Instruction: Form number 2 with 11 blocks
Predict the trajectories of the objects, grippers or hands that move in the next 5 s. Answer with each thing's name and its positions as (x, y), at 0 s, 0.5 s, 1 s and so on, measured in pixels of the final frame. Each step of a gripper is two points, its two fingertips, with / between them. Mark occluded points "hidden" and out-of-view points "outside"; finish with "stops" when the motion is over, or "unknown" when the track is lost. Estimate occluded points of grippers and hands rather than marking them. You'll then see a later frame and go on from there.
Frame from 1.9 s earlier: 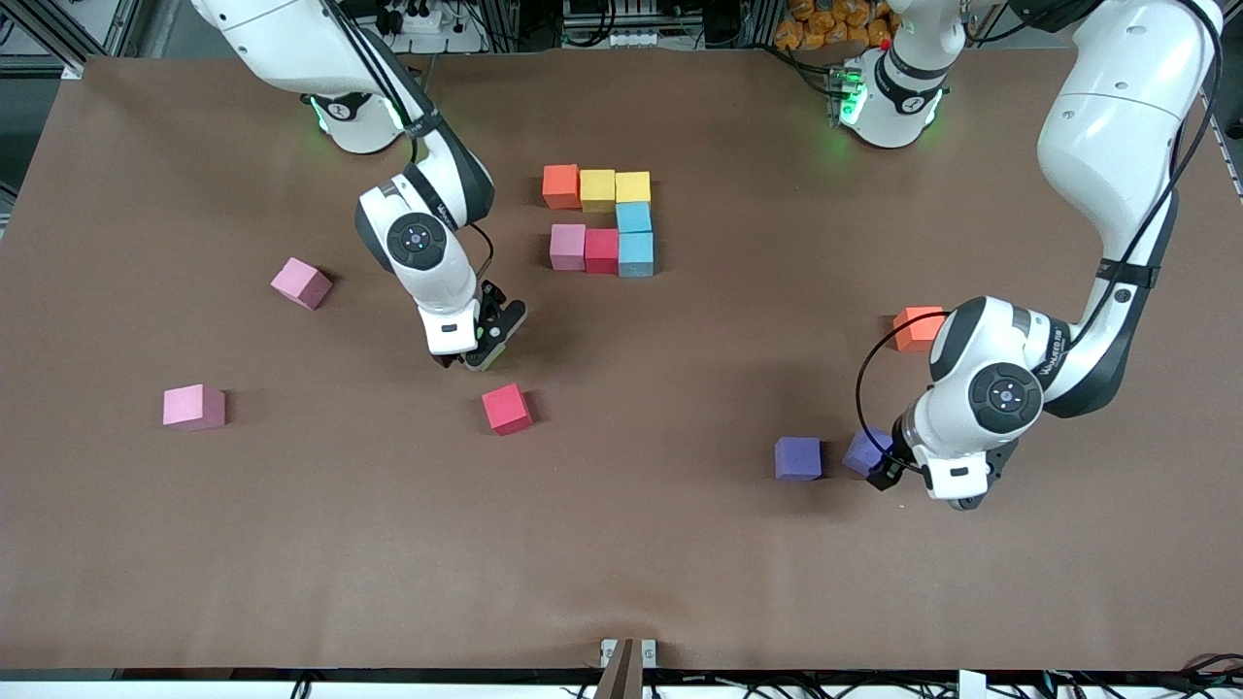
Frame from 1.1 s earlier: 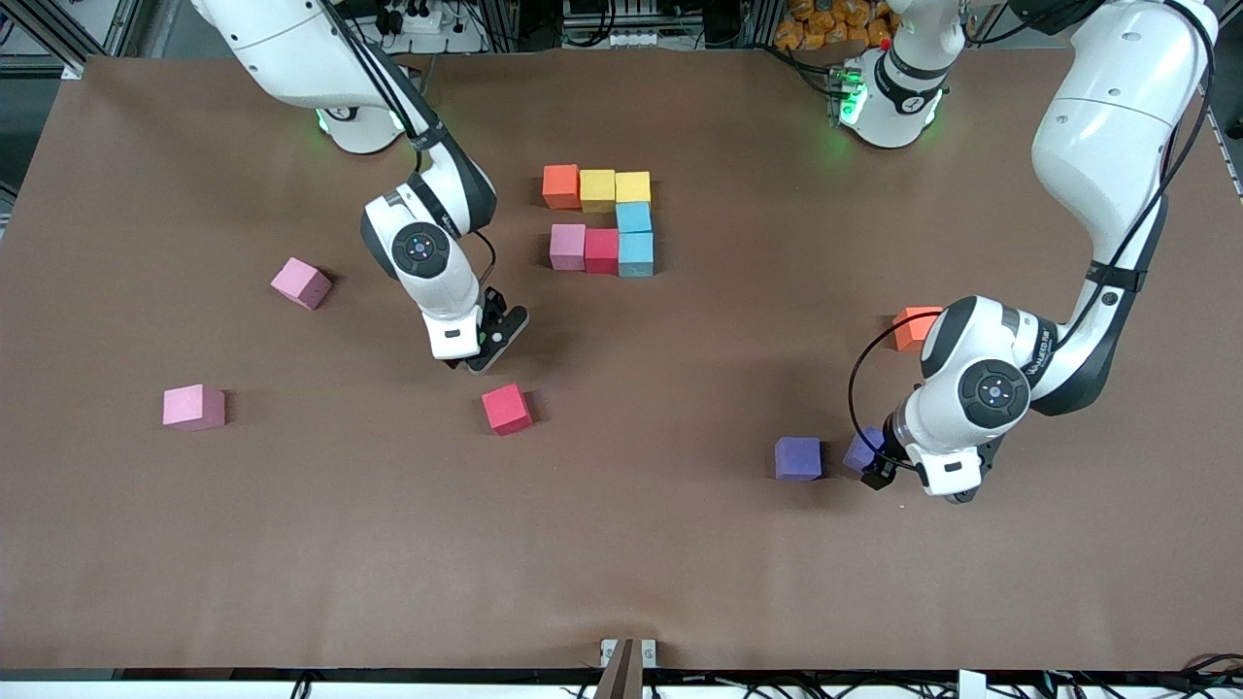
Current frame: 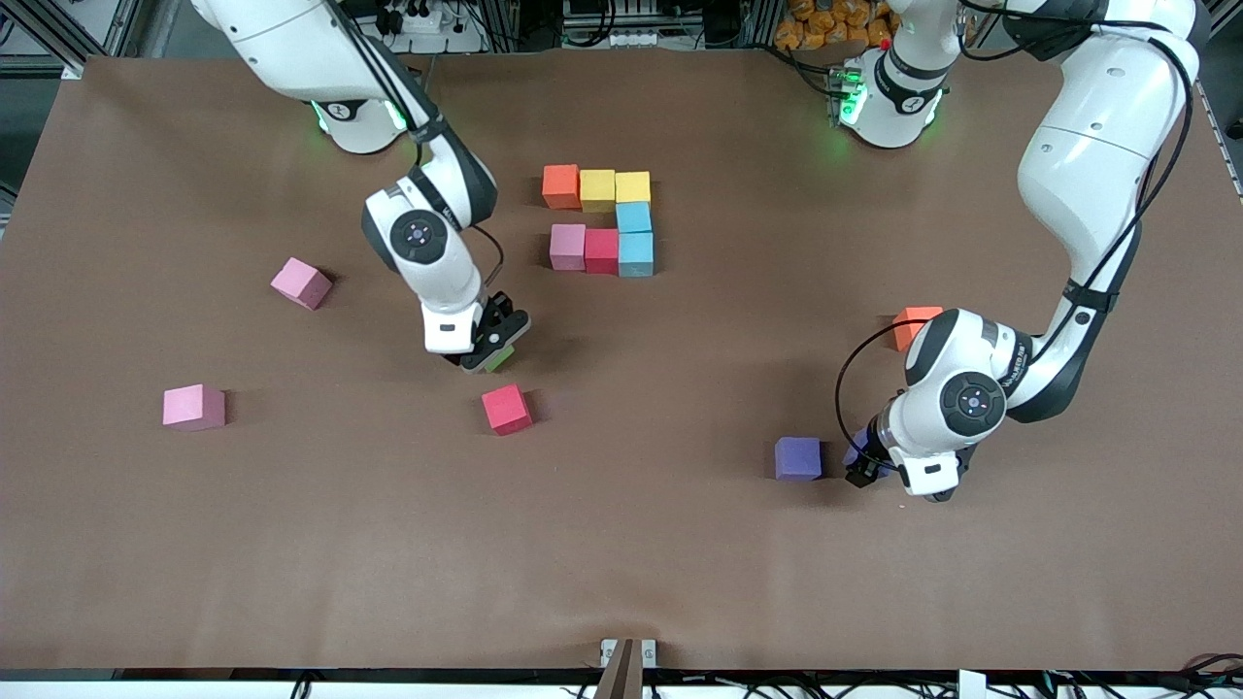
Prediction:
green block: (491, 351) (522, 329) (552, 307) (566, 294) (566, 289) (567, 284) stops
robot's right gripper: (475, 358)/(498, 338) (520, 323)/(550, 314) (535, 305)/(566, 303) (549, 299)/(579, 297) (549, 296)/(579, 295) (553, 289)/(583, 288) (553, 285)/(582, 284) stops

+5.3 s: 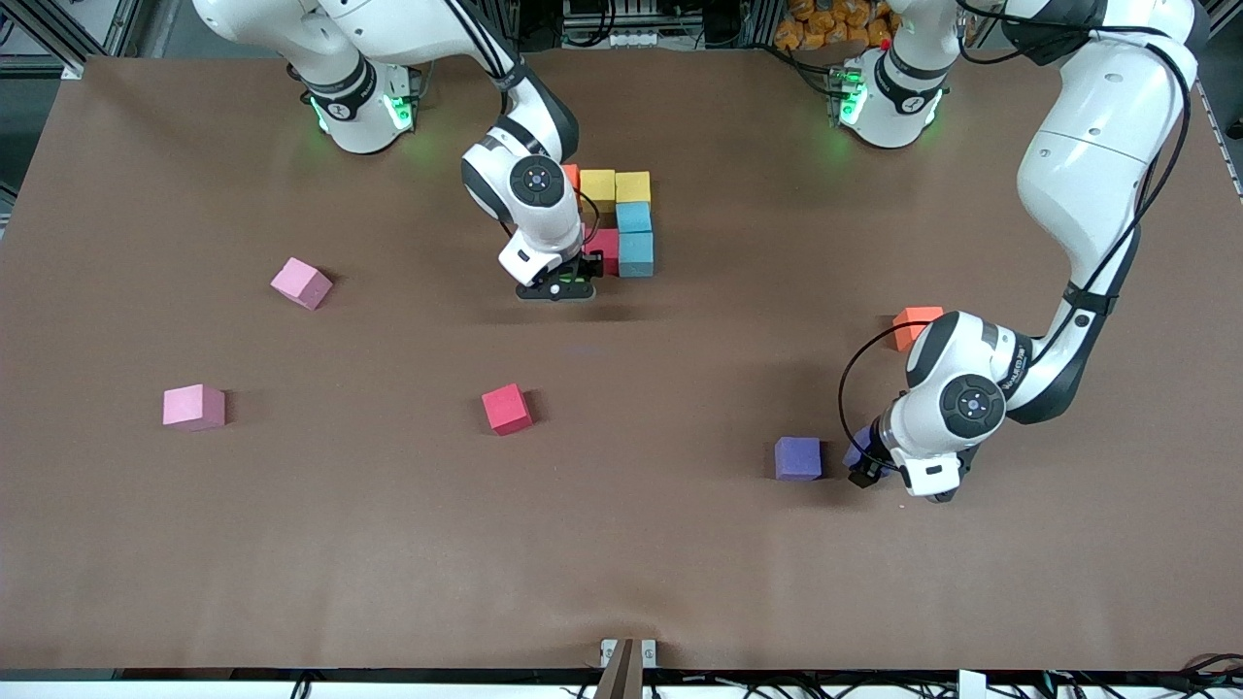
robot's left gripper: (858, 471)/(882, 427) (867, 473)/(891, 430) (869, 473)/(893, 430) (867, 473)/(892, 429) (872, 479)/(896, 435) (892, 486)/(916, 439) (901, 478)/(929, 428) (902, 463)/(935, 414) (900, 448)/(933, 398) (894, 450)/(929, 403) (868, 471)/(897, 426)
robot's right gripper: (547, 281)/(586, 280) (544, 283)/(588, 282) (541, 283)/(587, 283) (526, 297)/(576, 299) (488, 353)/(541, 349) (468, 406)/(521, 400) (472, 412)/(523, 405) (477, 411)/(528, 400) stops

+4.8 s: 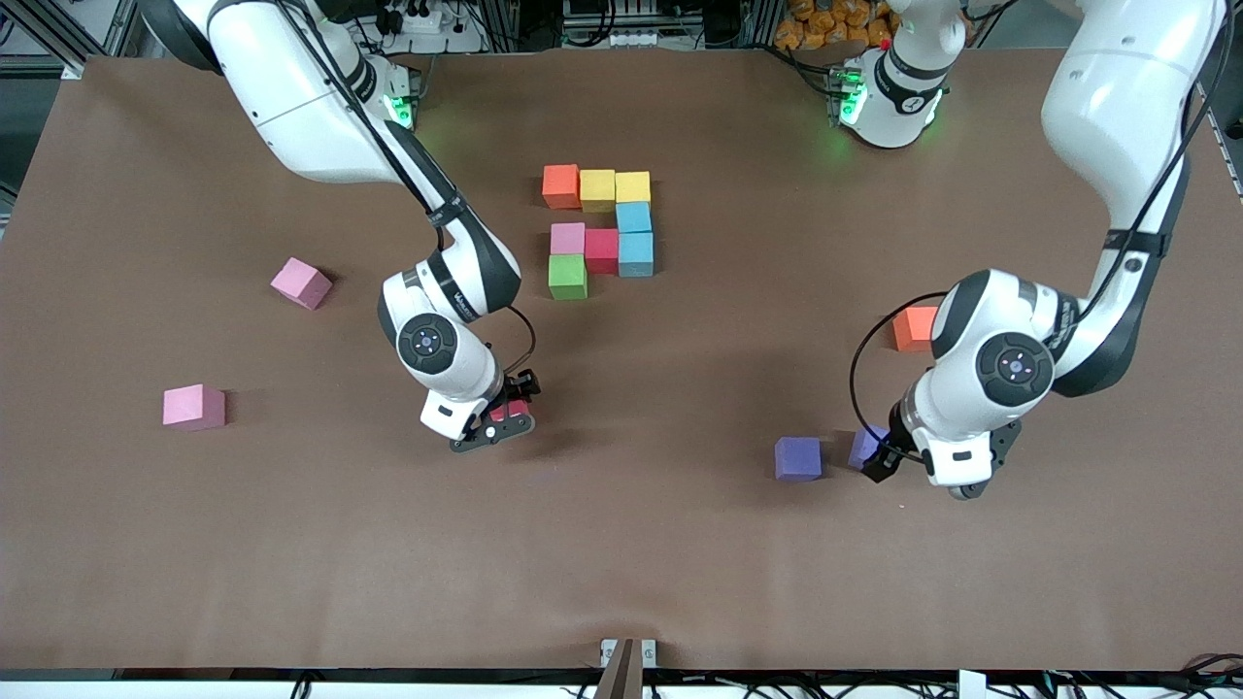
red block: (507, 408) (507, 408) (507, 410) (528, 377) (551, 342) (567, 317) (569, 308) stops
robot's left gripper: (873, 466)/(903, 420) (866, 474)/(891, 428) (867, 482)/(883, 433) (867, 484)/(881, 434) (862, 481)/(877, 432) (862, 481)/(876, 432) (861, 473)/(875, 424) (857, 472)/(870, 423) (860, 472)/(874, 423) (865, 473)/(879, 424) (868, 465)/(876, 435)
robot's right gripper: (485, 412)/(526, 398) (488, 417)/(528, 403) (495, 417)/(525, 406) (515, 388)/(547, 383) (541, 333)/(572, 331) (556, 320)/(587, 318) (557, 308)/(588, 305) (555, 309)/(585, 307) (553, 311)/(583, 308) (552, 310)/(582, 308) (543, 310)/(589, 306)

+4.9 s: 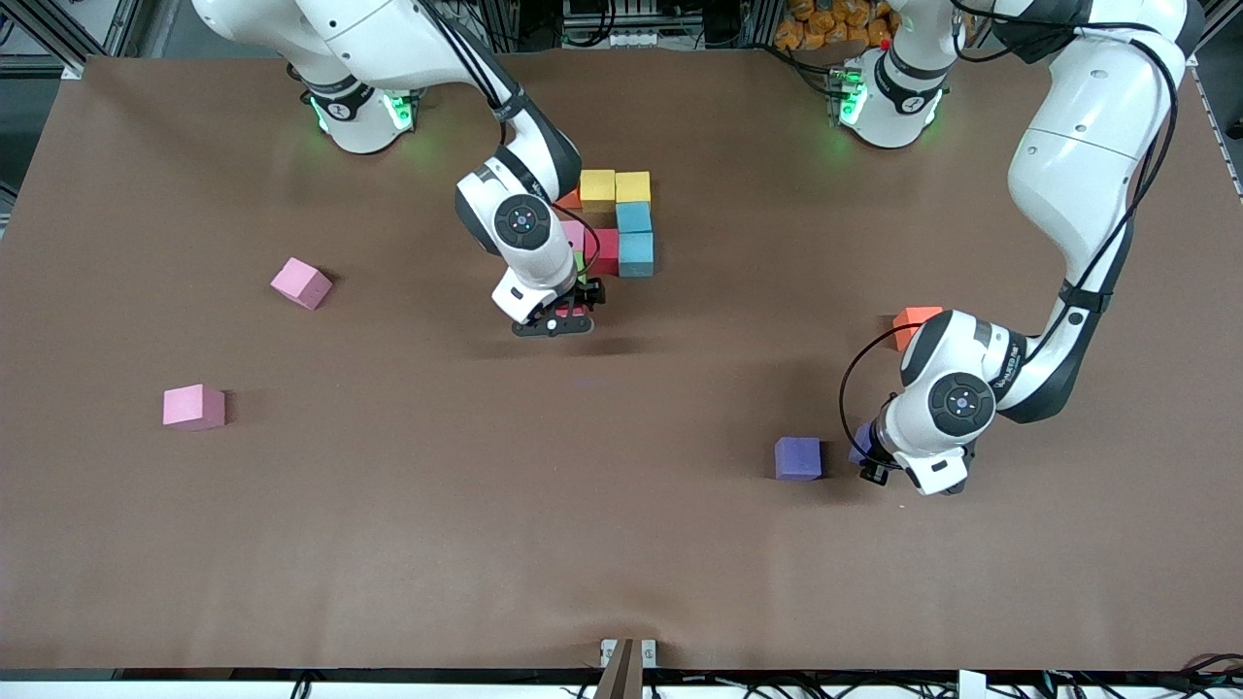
purple block: (874, 449) (878, 452) (846, 440) (768, 395) (698, 352) (659, 328) (629, 311) (612, 304) (608, 306) stops
robot's left gripper: (868, 466)/(877, 434) (872, 473)/(880, 442) (846, 467)/(851, 434) (767, 414)/(767, 380) (689, 359)/(686, 327) (643, 326)/(641, 296) (608, 304)/(609, 275) (612, 317)/(613, 289) (606, 320)/(607, 292) stops
robot's right gripper: (545, 310)/(588, 307) (539, 313)/(588, 310) (490, 318)/(543, 320) (378, 371)/(431, 381) (258, 403)/(314, 411) (196, 403)/(254, 411) (144, 332)/(208, 342) (98, 309)/(166, 323) (81, 285)/(149, 296) (68, 278)/(138, 289) (58, 278)/(129, 288)

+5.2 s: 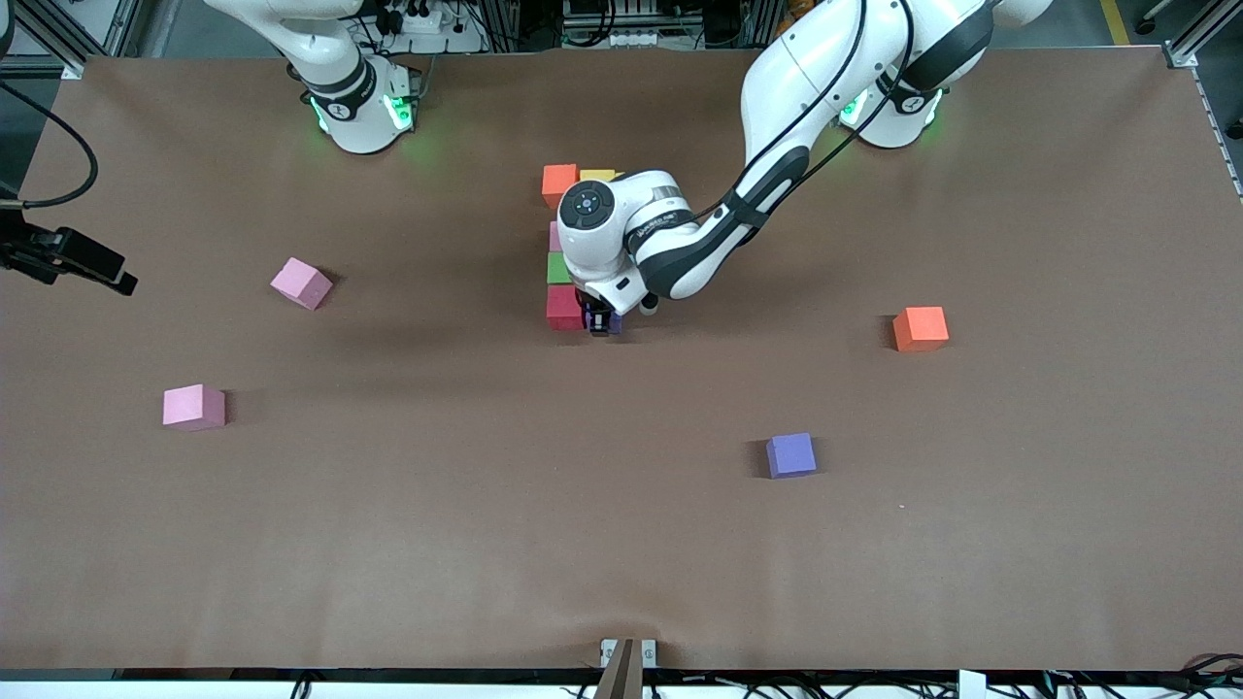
robot's left gripper: (602, 328)/(603, 301) (600, 327)/(600, 300) (600, 327)/(600, 300) (598, 332)/(600, 289) (594, 335)/(595, 291) (595, 334)/(597, 290) (596, 325)/(598, 280) (601, 328)/(602, 282) (608, 326)/(609, 279) (646, 354)/(647, 303) (698, 396)/(704, 343)

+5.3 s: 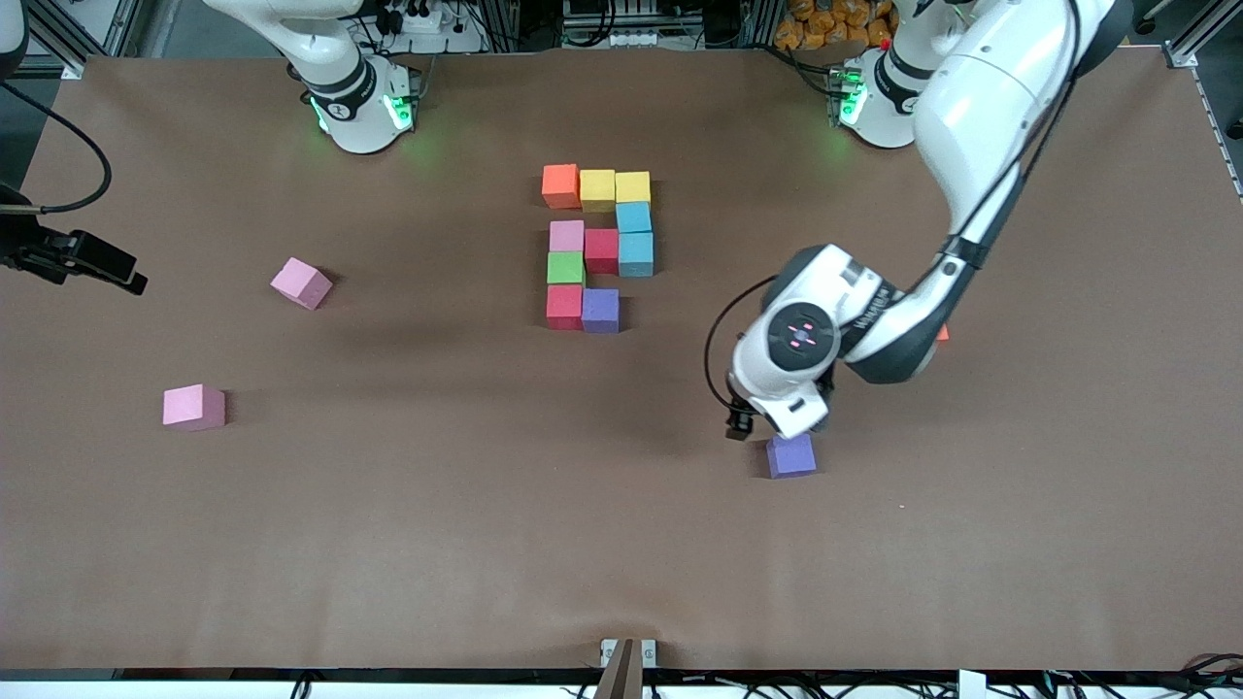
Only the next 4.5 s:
robot's left gripper: (731, 421)/(740, 367) (782, 446)/(786, 390) (808, 457)/(810, 401) (810, 467)/(804, 412) (811, 475)/(802, 421) (804, 473)/(796, 420) (800, 474)/(793, 421) (802, 475)/(795, 422) (796, 466)/(791, 430) (793, 464)/(790, 434)

